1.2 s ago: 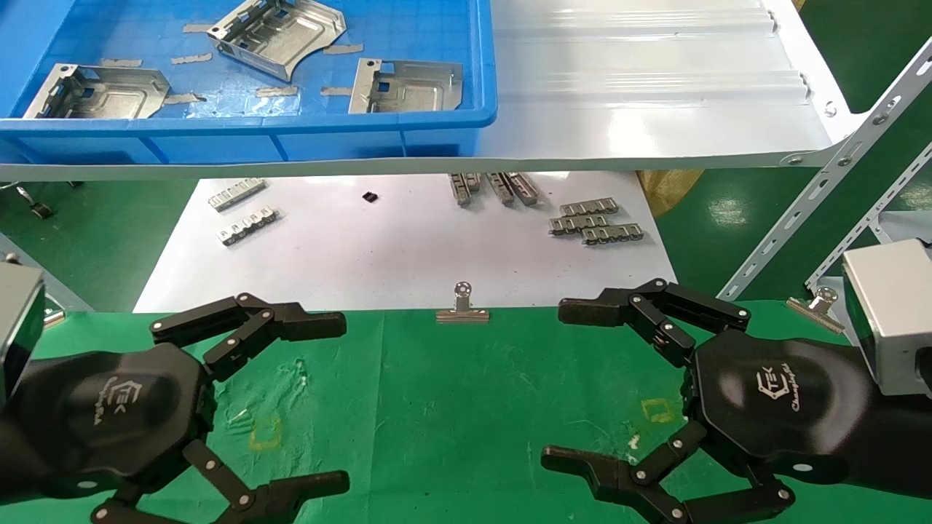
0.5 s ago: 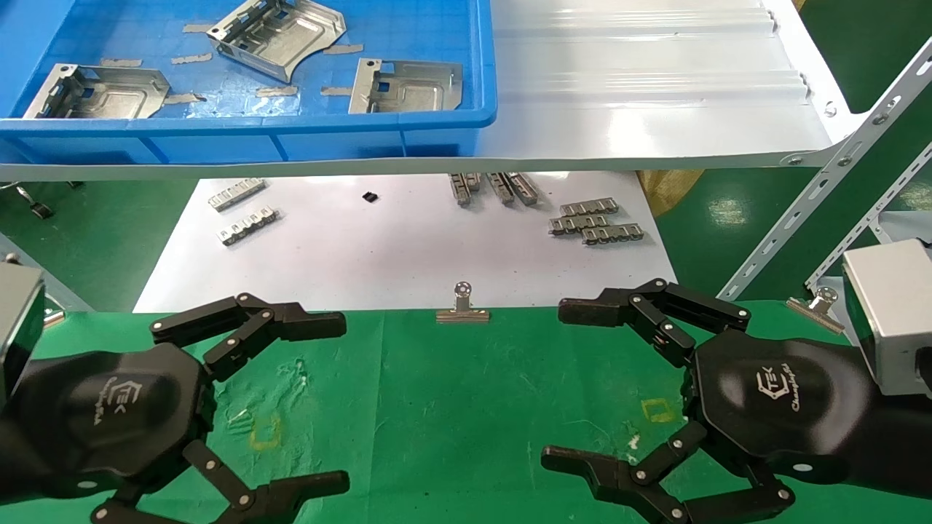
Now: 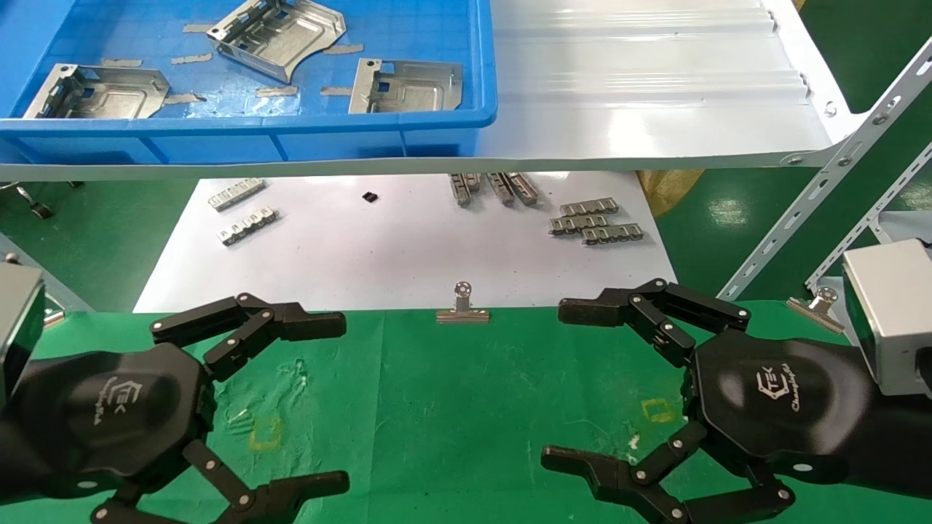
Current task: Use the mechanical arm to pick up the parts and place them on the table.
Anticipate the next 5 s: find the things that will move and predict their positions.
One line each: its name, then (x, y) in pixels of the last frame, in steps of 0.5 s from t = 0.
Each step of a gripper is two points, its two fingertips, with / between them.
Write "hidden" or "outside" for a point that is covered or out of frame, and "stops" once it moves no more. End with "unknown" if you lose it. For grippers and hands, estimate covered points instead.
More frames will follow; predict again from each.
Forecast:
silver metal bracket: (278, 35) (278, 35) (278, 35) (278, 35) (278, 35) (278, 35) (278, 35) (278, 35) (272, 21) (331, 3) (350, 143)
robot's left gripper: (344, 462)/(341, 332) (344, 462)/(341, 332) (344, 462)/(341, 332) (344, 455)/(340, 326) (364, 172)/(332, 82) outside (289, 9)/outside (269, 10)/outside outside outside (346, 27)/(342, 13)
robot's right gripper: (553, 460)/(558, 312) (552, 459)/(557, 313) (543, 444)/(549, 321) (530, 411)/(534, 344) (526, 384)/(528, 367) (526, 379)/(527, 372) (526, 380)/(527, 371) (527, 394)/(529, 358) (536, 429)/(541, 331) (549, 454)/(554, 316) (553, 460)/(558, 312)

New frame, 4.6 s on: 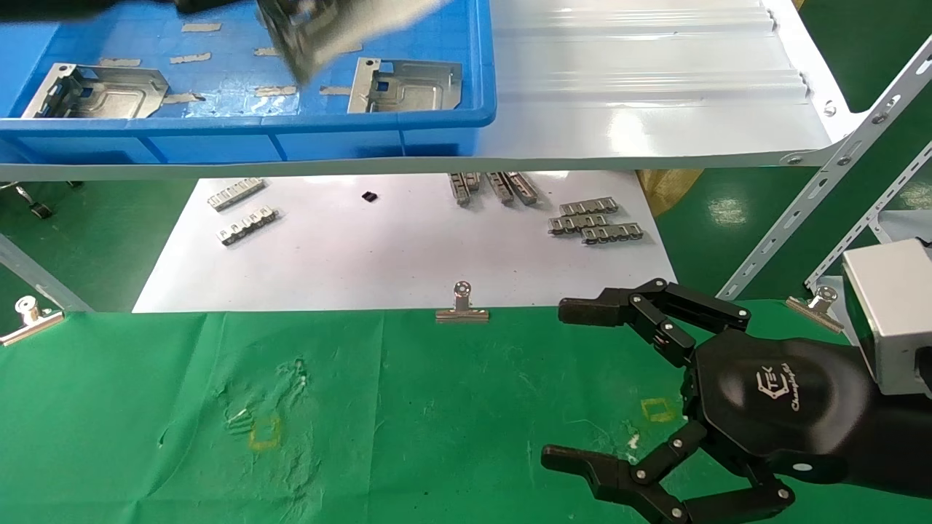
silver metal bracket: (347, 0) (351, 179) (300, 321) (260, 435) stops
robot's left gripper: outside (343, 75)/(340, 61) (301, 322)/(302, 310) (277, 388)/(280, 377) (278, 386)/(280, 373) (288, 379)/(289, 344) (297, 390)/(295, 327) (323, 393)/(317, 314) (340, 399)/(332, 309) (346, 423)/(339, 315) (343, 468)/(341, 335)

